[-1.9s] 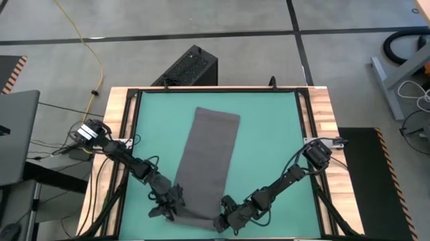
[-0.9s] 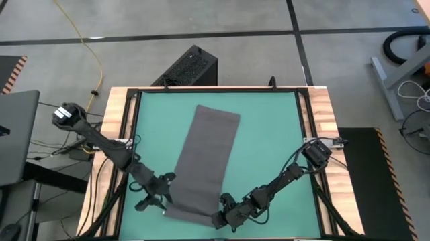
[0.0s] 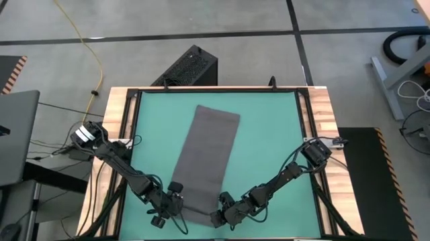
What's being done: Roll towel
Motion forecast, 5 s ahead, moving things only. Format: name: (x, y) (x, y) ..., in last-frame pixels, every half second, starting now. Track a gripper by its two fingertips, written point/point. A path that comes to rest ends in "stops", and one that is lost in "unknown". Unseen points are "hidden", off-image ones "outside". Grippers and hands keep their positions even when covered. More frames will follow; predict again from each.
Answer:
grey towel: (204, 167) (204, 167) (204, 168) (204, 167) (204, 167) (202, 166) (201, 167) (200, 168) (200, 168) (200, 168) (195, 170)
robot's left gripper: (179, 209)/(175, 215) (174, 217)/(174, 217) (174, 215)/(174, 215) (172, 211)/(172, 211) (172, 210)/(171, 211) (165, 211)/(162, 215) (166, 198)/(163, 203) (168, 211)/(163, 216) (172, 211)/(169, 216) (169, 206)/(165, 212) (158, 215)/(158, 215)
robot's right gripper: (211, 220)/(212, 220) (212, 224)/(215, 221) (211, 227)/(212, 218) (207, 231)/(207, 221) (209, 228)/(208, 219) (211, 222)/(211, 219) (208, 226)/(208, 225) (200, 229)/(200, 228) (200, 227)/(200, 226) (199, 224)/(199, 224) (198, 222)/(198, 221)

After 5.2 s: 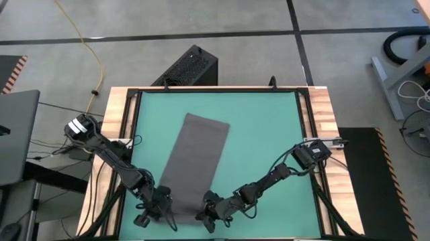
robot's left gripper: (156, 218)/(156, 218) (156, 215)/(156, 216) (158, 204)/(155, 208) (181, 211)/(178, 215) (193, 215)/(191, 220) (194, 211)/(191, 215) (191, 212)/(188, 216) (187, 218)/(185, 222) (187, 219)/(185, 223) (196, 209)/(194, 213) (197, 208)/(194, 212)
robot's right gripper: (197, 220)/(197, 220) (199, 214)/(199, 214) (202, 211)/(203, 211) (202, 208)/(203, 208) (202, 206)/(202, 206) (198, 208)/(200, 206) (206, 193)/(209, 187) (211, 164)/(214, 160) (214, 161)/(216, 158) (216, 183)/(218, 178) (199, 219)/(198, 214)

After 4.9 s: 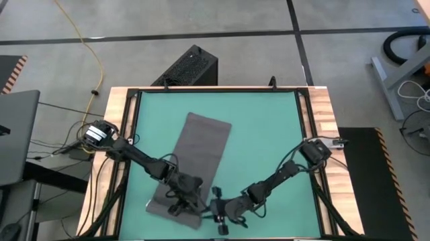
grey towel: (192, 171) (192, 171) (192, 171) (192, 171) (196, 172) (201, 170) (204, 165) (204, 163) stops
robot's left gripper: (197, 208)/(194, 212) (195, 205)/(192, 209) (185, 193)/(183, 197) (167, 204)/(164, 208) (170, 209)/(168, 213) (182, 214)/(182, 214) (191, 205)/(191, 205) (191, 203)/(191, 203) (191, 203)/(191, 203) (192, 204)/(192, 205) (178, 211)/(177, 212)
robot's right gripper: (201, 215)/(201, 210) (199, 220)/(198, 214) (199, 210)/(199, 205) (202, 199)/(202, 196) (206, 195)/(207, 193) (221, 192)/(222, 189) (230, 179)/(230, 177) (225, 216)/(225, 208) (222, 218)/(223, 204) (221, 210)/(222, 206) (222, 209)/(222, 207)

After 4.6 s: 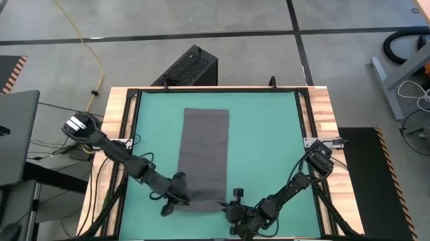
grey towel: (204, 161) (203, 162) (203, 162) (203, 162) (203, 164) (202, 169) (199, 171) stops
robot's left gripper: (190, 204)/(189, 205) (176, 214)/(175, 216) (180, 211)/(174, 222) (180, 202)/(175, 212) (181, 200)/(178, 209) (171, 216)/(170, 218) (168, 212)/(167, 217) (164, 207)/(161, 214) (185, 211)/(182, 217) (194, 215)/(194, 215) (192, 211)/(192, 211)
robot's right gripper: (222, 209)/(222, 207) (222, 209)/(222, 206) (221, 209)/(221, 207) (221, 210)/(221, 208) (220, 214)/(220, 212) (214, 222)/(214, 220) (212, 219)/(213, 218) (213, 217)/(214, 216) (212, 217)/(214, 216) (212, 217)/(213, 216) (208, 222)/(212, 219)

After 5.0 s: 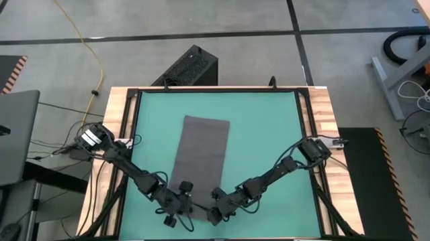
grey towel: (198, 168) (199, 166) (200, 164) (200, 163) (201, 166) (203, 168) (204, 171) (205, 172) (205, 172) (205, 172) (207, 168)
robot's left gripper: (192, 211)/(192, 211) (192, 207)/(192, 207) (191, 202)/(191, 202) (190, 203)/(190, 203) (188, 204)/(188, 204) (187, 204)/(187, 204) (186, 201)/(186, 201) (189, 199)/(189, 199) (187, 212)/(187, 212) (189, 204)/(189, 204) (190, 202)/(190, 202)
robot's right gripper: (208, 222)/(212, 219) (218, 223)/(222, 215) (213, 220)/(212, 208) (212, 214)/(211, 204) (209, 213)/(209, 211) (205, 221)/(206, 220) (211, 222)/(212, 222) (217, 219)/(218, 218) (215, 215)/(216, 215) (213, 215)/(215, 214) (220, 208)/(224, 204)

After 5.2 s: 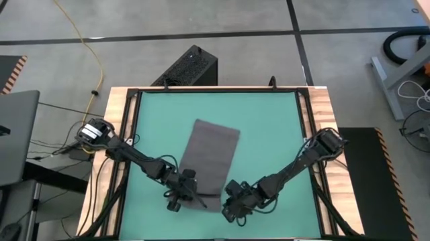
robot's left gripper: (192, 198)/(192, 198) (192, 197)/(192, 197) (191, 199)/(191, 199) (190, 200)/(190, 200) (196, 193)/(196, 193) (200, 189)/(200, 189) (201, 204)/(201, 204) (197, 202)/(197, 202) (197, 200)/(197, 200) (196, 202)/(196, 202) (195, 203)/(195, 203)
robot's right gripper: (223, 207)/(227, 202) (217, 216)/(217, 208) (215, 209)/(215, 200) (215, 213)/(215, 202) (217, 215)/(217, 214) (216, 210)/(217, 209) (218, 206)/(219, 206) (217, 206)/(218, 206) (217, 210)/(218, 209) (221, 209)/(226, 205) (225, 225)/(224, 215)

